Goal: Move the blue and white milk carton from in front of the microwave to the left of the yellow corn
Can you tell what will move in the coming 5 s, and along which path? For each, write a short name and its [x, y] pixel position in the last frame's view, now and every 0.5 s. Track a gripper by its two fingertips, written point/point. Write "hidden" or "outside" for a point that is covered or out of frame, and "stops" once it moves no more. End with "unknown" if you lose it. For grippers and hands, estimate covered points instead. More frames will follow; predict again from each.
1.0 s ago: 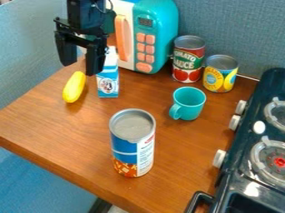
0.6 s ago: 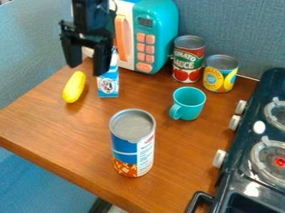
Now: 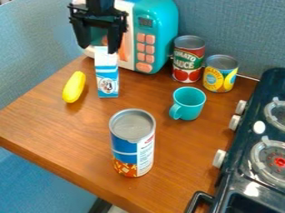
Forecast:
blue and white milk carton: [107, 72] [107, 72] [107, 72] [108, 72] [107, 73] [105, 74] [103, 74] [99, 72] [70, 80] [40, 89] [28, 94]
black robot gripper: [85, 48]/[113, 53] [90, 46]/[119, 52] [90, 44]/[119, 51] [91, 50]/[119, 57] [90, 55]/[118, 60] [89, 57]/[116, 60] [88, 60]/[114, 61] [83, 57]/[109, 58] [53, 61]/[79, 65] [23, 67]/[49, 74] [16, 71]/[37, 82]

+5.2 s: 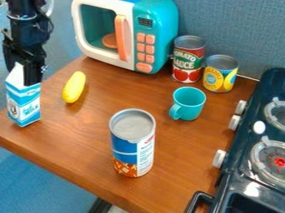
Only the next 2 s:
black robot gripper: [13, 73]/[33, 84] [8, 74]/[27, 85] [4, 76]/[24, 87] [10, 57]/[32, 66] [16, 38]/[40, 46]

